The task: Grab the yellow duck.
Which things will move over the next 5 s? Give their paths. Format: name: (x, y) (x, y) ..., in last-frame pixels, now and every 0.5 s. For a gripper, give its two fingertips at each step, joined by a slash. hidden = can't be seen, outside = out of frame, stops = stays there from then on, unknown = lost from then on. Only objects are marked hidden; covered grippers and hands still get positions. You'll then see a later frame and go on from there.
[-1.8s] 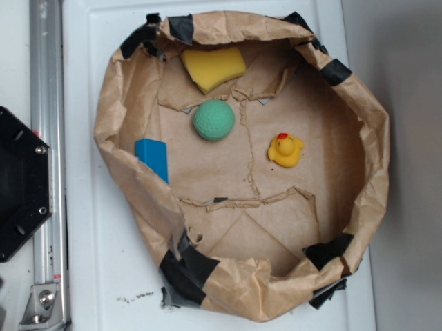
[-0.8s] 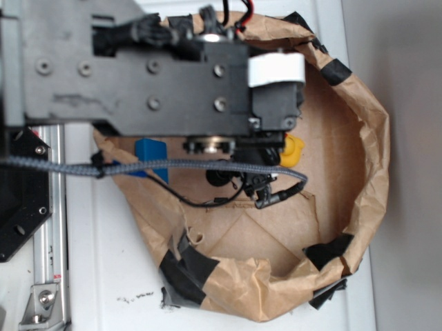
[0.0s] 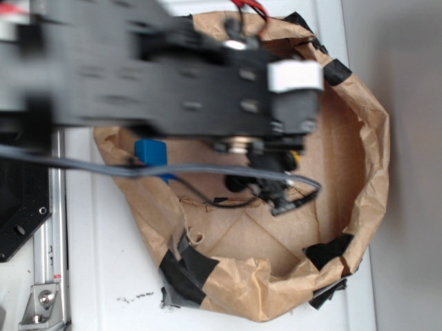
yellow rubber duck: (286, 150) hidden (286, 150) (286, 148) (285, 147) (283, 144) (281, 142) (282, 141) (275, 137) hidden hidden
green dimpled ball: hidden hidden (213, 121) (213, 121) (213, 121) (213, 121) (213, 121) (213, 121) (211, 121) (202, 129) (193, 137)
black robot gripper: (272, 183)/(256, 107) (285, 190)/(276, 118) (287, 175)/(280, 114) (290, 167)/(284, 123) (297, 174)/(285, 119) (289, 176)/(279, 114) (284, 178)/(274, 111) (287, 178)/(276, 111) (304, 182)/(290, 119) (287, 183)/(276, 119) (271, 184)/(262, 120)

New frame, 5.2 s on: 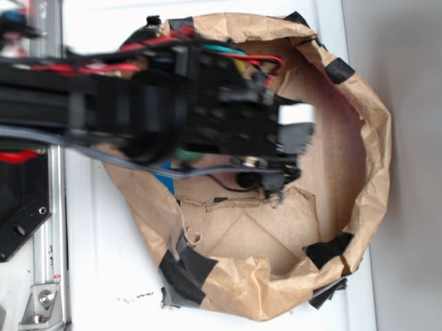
yellow rubber duck: hidden (230, 130) (230, 129) (229, 128) (232, 125) (242, 120) (254, 116) (254, 116) hidden hidden hidden
green dimpled ball: (189, 141) (186, 137) (183, 137) (181, 139) (186, 136) (202, 125) (209, 120) (206, 121) stops
black robot gripper: (264, 185)/(257, 121) (250, 179)/(241, 112) (233, 180)/(226, 112) (216, 182)/(210, 114) (212, 179)/(206, 111) (227, 168)/(220, 100) (233, 160)/(226, 93) (237, 161)/(228, 95) (245, 160)/(237, 94) (253, 159)/(245, 94) (258, 159)/(250, 94)

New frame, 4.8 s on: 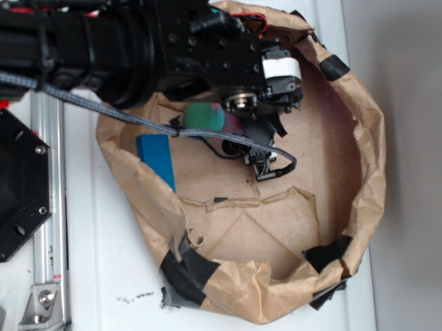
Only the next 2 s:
black robot gripper: (258, 158)/(250, 93) (254, 157)/(246, 94) (251, 154)/(245, 94) (250, 159)/(246, 96) (262, 182)/(256, 107)

